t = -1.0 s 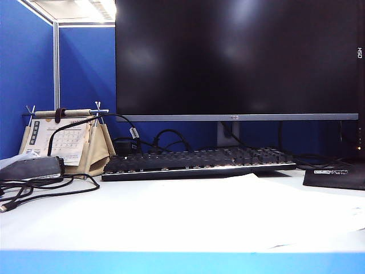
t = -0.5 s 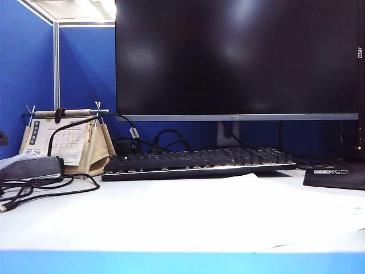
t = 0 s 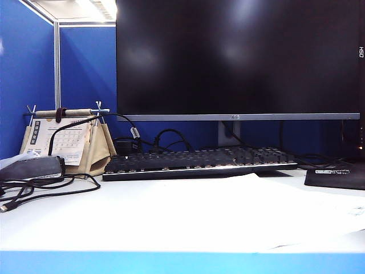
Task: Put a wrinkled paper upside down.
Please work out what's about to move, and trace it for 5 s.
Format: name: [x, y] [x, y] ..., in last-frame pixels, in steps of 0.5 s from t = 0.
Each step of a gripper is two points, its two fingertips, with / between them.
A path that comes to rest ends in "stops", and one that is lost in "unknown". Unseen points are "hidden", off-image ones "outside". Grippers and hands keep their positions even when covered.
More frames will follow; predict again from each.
wrinkled white paper: [261, 210] [261, 210] [261, 210] [261, 210] [261, 209] [271, 201] [327, 125] [314, 49] [284, 136] [243, 178] [249, 202]
robot's left gripper: [5, 49]/[34, 2] [84, 77]/[120, 43] [85, 73]/[118, 41] [85, 73]/[118, 42] [84, 76]/[117, 45] [80, 83]/[114, 51] [80, 82]/[114, 50] [80, 82]/[114, 50] [78, 85]/[113, 53] stops
robot's right gripper: outside outside [362, 136]/outside outside [329, 192]/[364, 221] [349, 209]/[352, 211] outside outside [282, 113]/[284, 113] [236, 169]/[238, 169] [225, 209]/[228, 209]

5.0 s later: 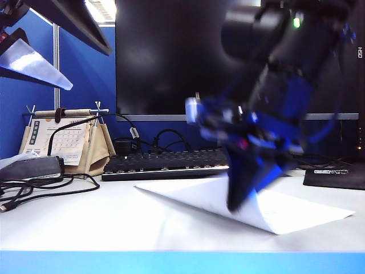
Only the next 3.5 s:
robot's left gripper: [78, 87]/[112, 54] [39, 2]/outside outside outside outside/[1, 90] outside outside outside
robot's right gripper: [227, 213]/[230, 213] [227, 222]/[241, 220] [210, 171]/[234, 175] [204, 74]/[223, 84] outside outside outside outside

